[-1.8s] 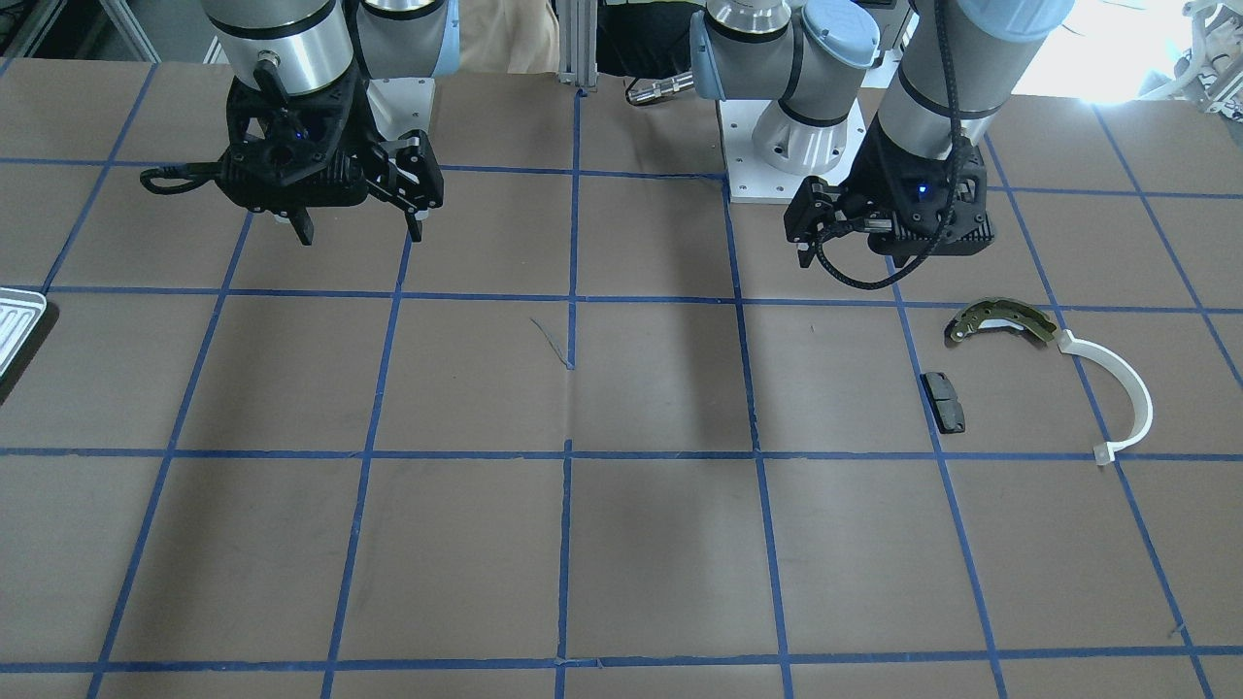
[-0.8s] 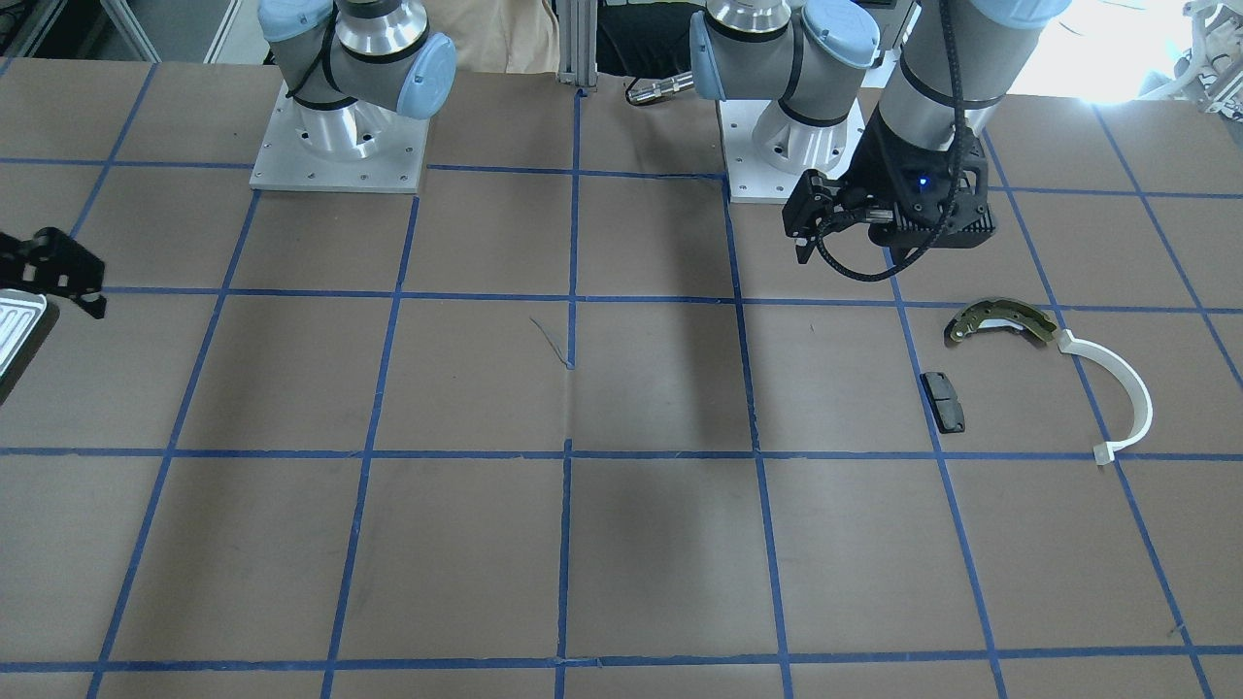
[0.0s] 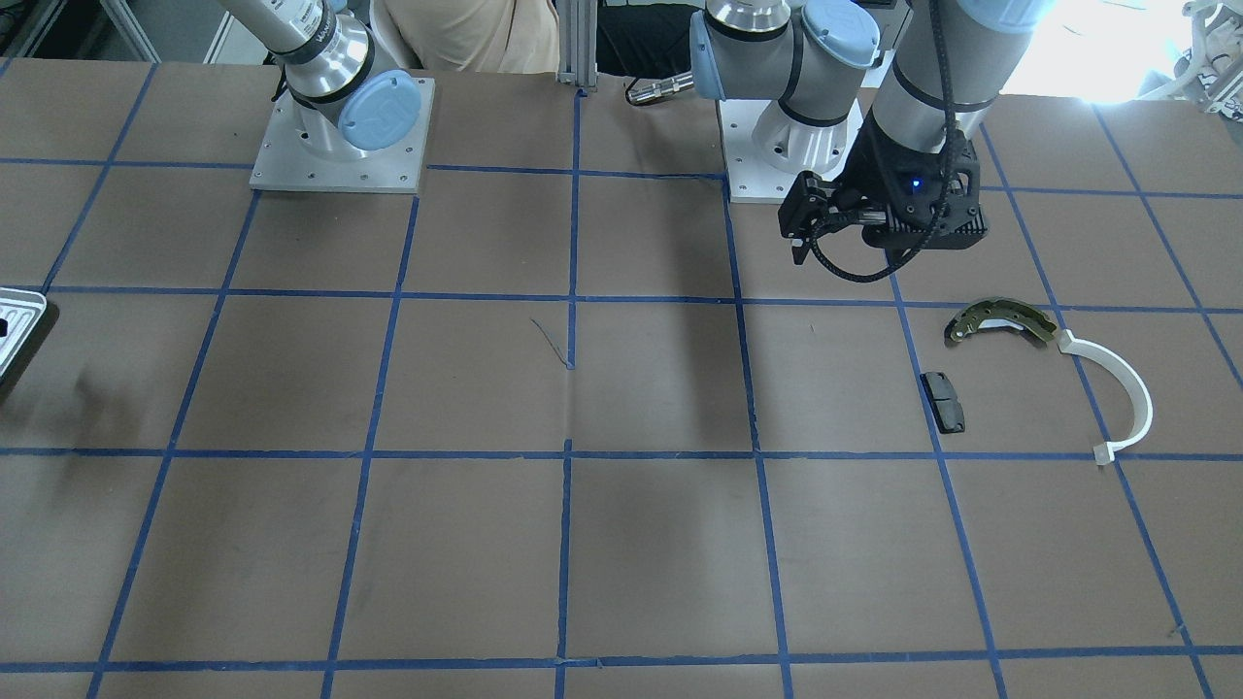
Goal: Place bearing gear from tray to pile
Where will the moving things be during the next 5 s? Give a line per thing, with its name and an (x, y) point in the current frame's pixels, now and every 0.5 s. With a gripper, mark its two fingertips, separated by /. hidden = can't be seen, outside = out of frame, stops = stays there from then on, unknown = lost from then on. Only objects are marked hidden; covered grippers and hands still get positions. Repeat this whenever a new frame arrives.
robot's left gripper: (884, 261)/(799, 260) (888, 265)/(804, 265) (887, 269)/(803, 268) (890, 271)/(805, 269) (892, 278)/(806, 275) (891, 279)/(805, 276) (890, 282)/(805, 279) (888, 280)/(803, 278) (870, 290)/(790, 292) (786, 331)/(710, 333) (694, 366)/(620, 363)
robot's right gripper: outside outside outside outside (38, 374)/(23, 376) (356, 393)/(342, 394) (562, 374)/(551, 375) (589, 374)/(557, 377) (471, 404)/(393, 417) (239, 416)/(153, 425) (24, 386)/outside

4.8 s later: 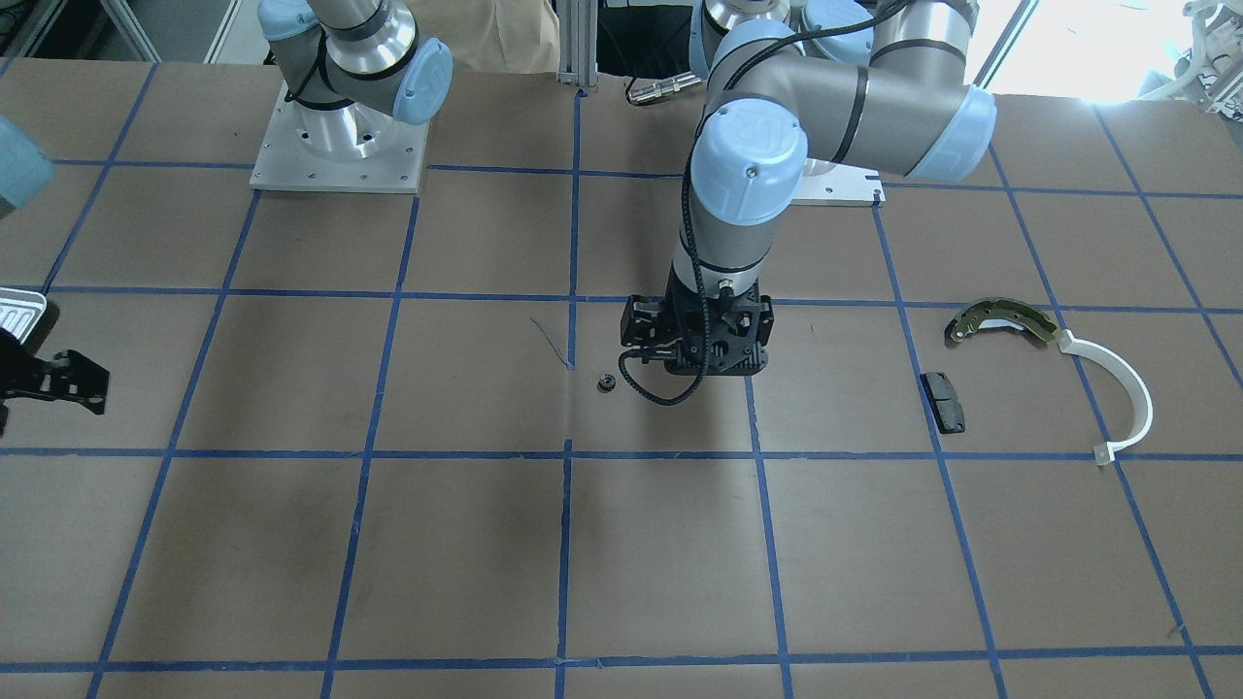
robot's left gripper: (723, 357)/(647, 356) (662, 372)/(592, 365) (645, 386)/(580, 377) (635, 384)/(576, 376) (621, 381)/(584, 376) (615, 380)/(598, 378) (688, 385)/(670, 383) (863, 405)/(845, 404) (986, 389)/(969, 387) (1011, 390)/(995, 387) (1007, 391)/(991, 388)
robot's right gripper: (97, 405)/(7, 415) outside outside outside outside outside outside outside outside outside (138, 421)/(116, 425)

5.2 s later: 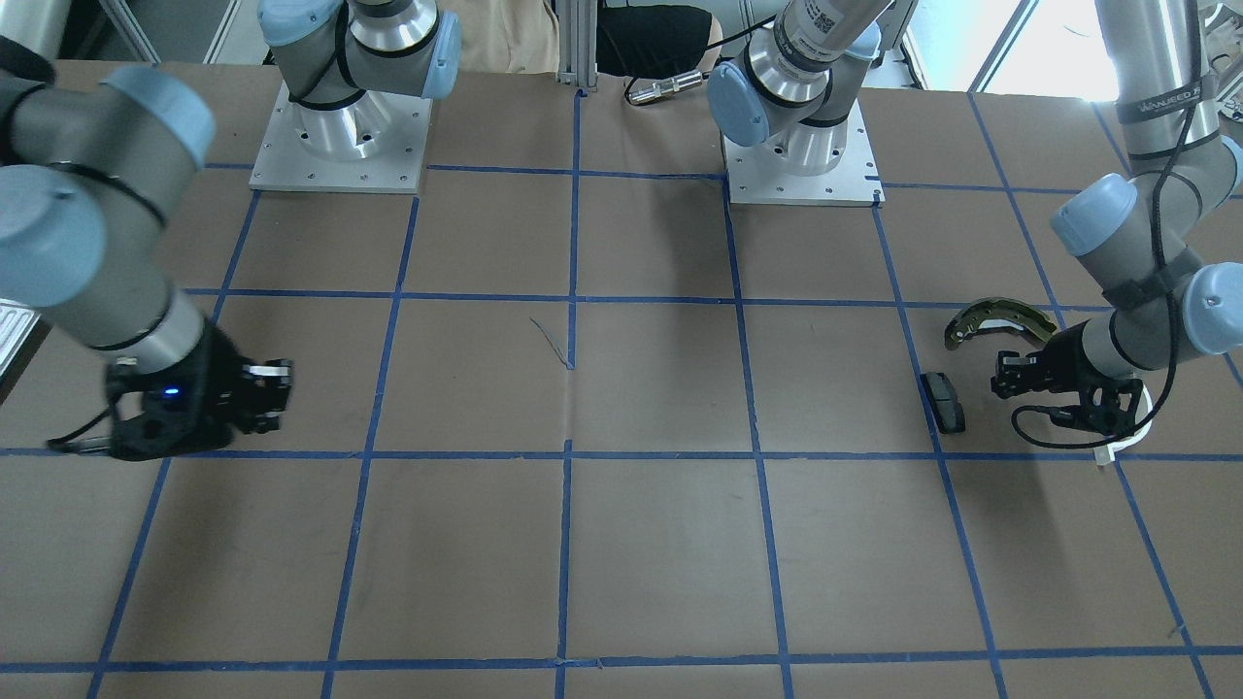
robot's left gripper: (1007, 389)/(992, 387) (1006, 389)/(991, 387) (1031, 391)/(981, 383) (1016, 398)/(950, 387) (882, 394)/(811, 385) (749, 379)/(680, 368) (710, 362)/(648, 352) (691, 359)/(646, 352) (690, 361)/(648, 355) (676, 363)/(661, 360) (717, 380)/(700, 378)
robot's right gripper: (265, 420)/(243, 424) (544, 390)/(525, 390) (638, 367)/(608, 367) (571, 404)/(496, 410) (394, 417)/(304, 428) (394, 293)/(293, 302) (401, 213)/(305, 220) (353, 227)/(253, 228) (346, 246)/(243, 245) stops

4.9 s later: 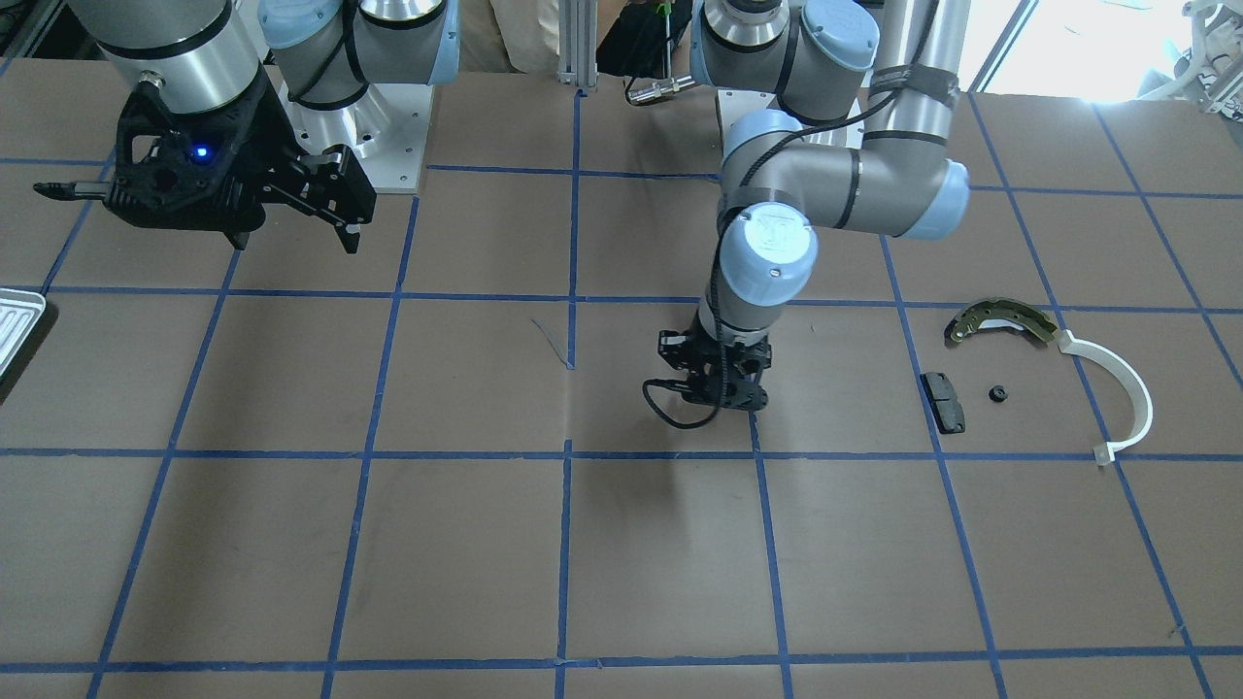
robot's left gripper: (706, 377)/(690, 375) (891, 403)/(874, 400) (999, 399)/(982, 396) (1034, 405)/(1018, 402) (1040, 400)/(1025, 397) (1029, 394)/(1014, 391) (1027, 393)/(1012, 390) (1022, 391)/(1006, 388) (1059, 393)/(1004, 381) (1062, 397)/(994, 383) (990, 361)/(911, 345)

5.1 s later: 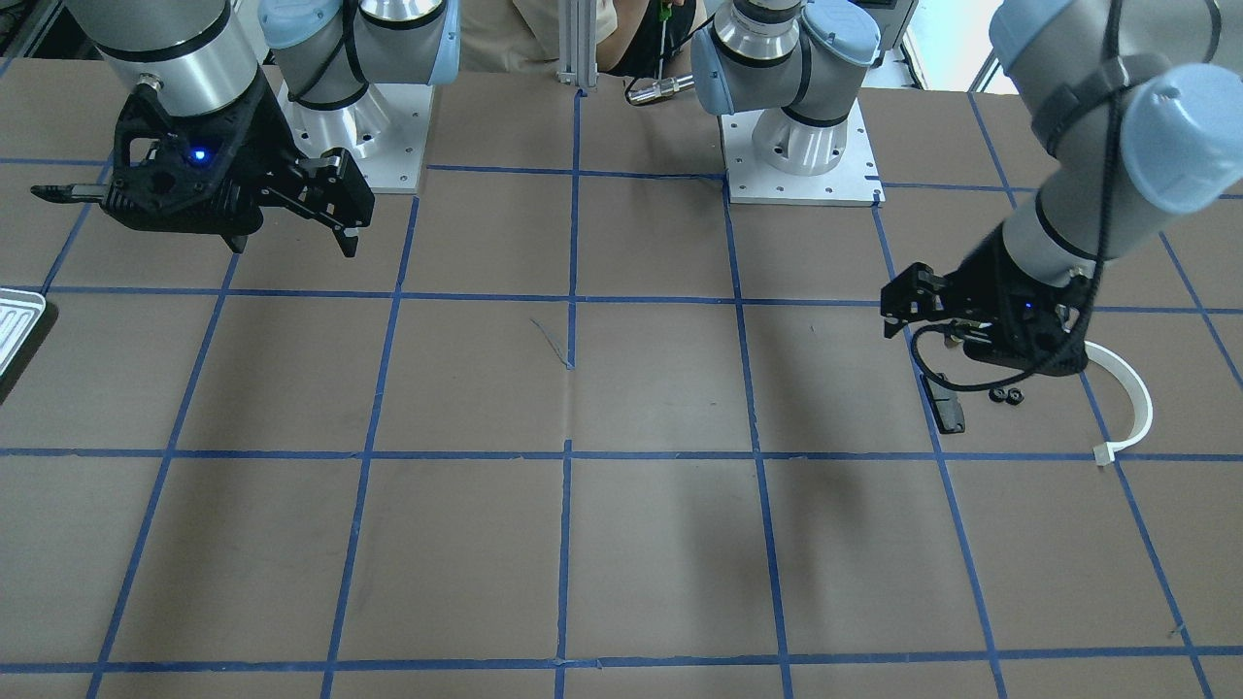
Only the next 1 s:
robot's left gripper: (971, 349)/(890, 333) (899, 283)/(814, 264) (882, 234)/(798, 221)

